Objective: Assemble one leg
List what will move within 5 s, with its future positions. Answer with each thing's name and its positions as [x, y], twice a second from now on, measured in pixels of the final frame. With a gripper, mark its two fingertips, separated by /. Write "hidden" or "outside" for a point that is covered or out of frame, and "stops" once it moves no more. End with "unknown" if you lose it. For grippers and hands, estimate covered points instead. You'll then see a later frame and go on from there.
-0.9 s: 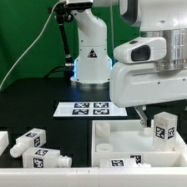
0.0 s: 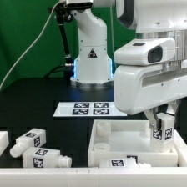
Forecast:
gripper: [157, 128]/[168, 123] [157, 127]/[169, 124] [156, 126]/[172, 126] [158, 124]/[172, 127] [152, 124]/[180, 128] [151, 124]/outside [153, 125]/[185, 121] [151, 127]/[175, 120] [158, 125]/[168, 122] [158, 125]/[173, 123] [157, 123]/[173, 124]

